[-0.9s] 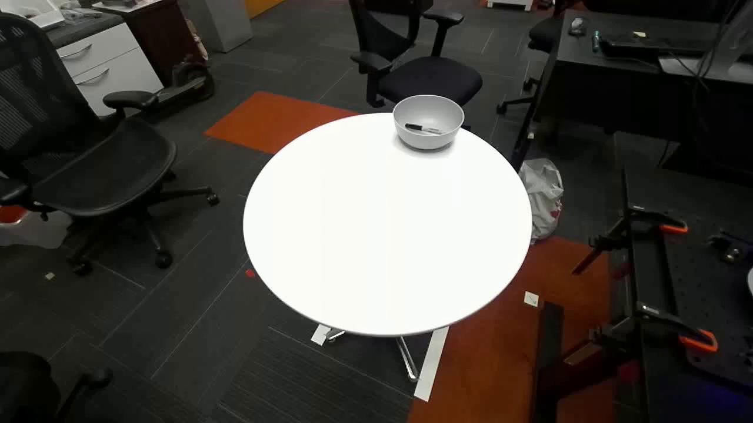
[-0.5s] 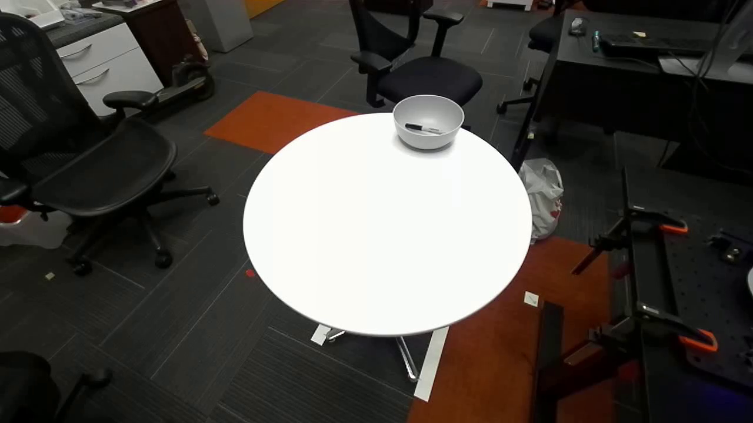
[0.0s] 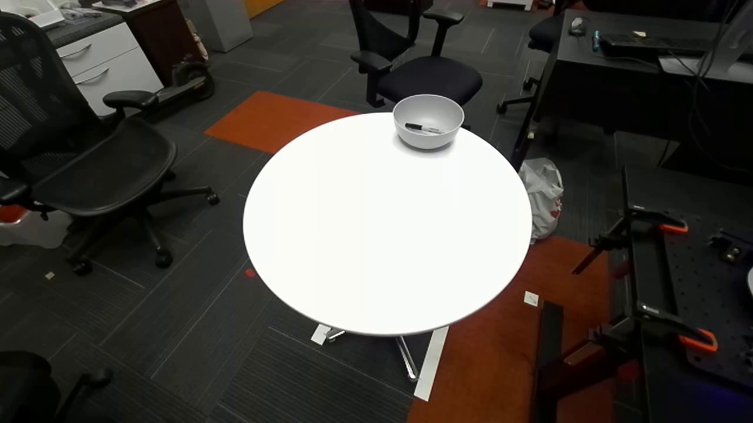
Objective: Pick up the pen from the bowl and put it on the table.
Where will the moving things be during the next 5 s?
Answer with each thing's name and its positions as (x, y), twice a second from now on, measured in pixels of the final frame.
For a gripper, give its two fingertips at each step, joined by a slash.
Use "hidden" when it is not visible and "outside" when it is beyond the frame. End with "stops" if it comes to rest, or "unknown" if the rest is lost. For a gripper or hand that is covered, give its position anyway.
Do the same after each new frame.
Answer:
gripper: outside outside outside/(491, 6) (487, 17)/(462, 42) (480, 27)/(456, 51) (472, 30)/(449, 54) (463, 51)/(444, 76) (454, 68)/(439, 93) (448, 88)/(434, 112) (443, 95)/(429, 118) (433, 102)/(419, 123)

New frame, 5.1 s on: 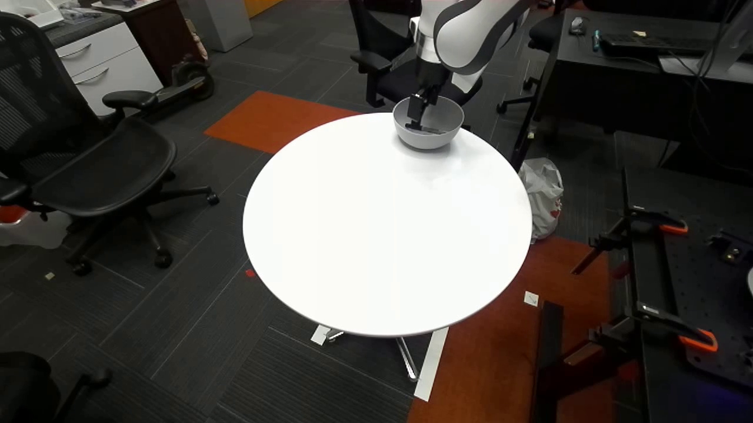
gray marker pen with black cap: (426, 129) (426, 129) (426, 129) (428, 128) (420, 119) (409, 107) (398, 96) (397, 140) (397, 194) (403, 231) (411, 241)
gripper: (432, 103)/(417, 124) (425, 108)/(410, 129) (424, 116)/(411, 134) (418, 124)/(414, 131) (415, 121)/(413, 124) (410, 84)/(408, 88) (380, 83)/(378, 88) (343, 159)/(343, 165) (356, 217)/(355, 223) (382, 228)/(381, 234) (384, 221)/(380, 238)

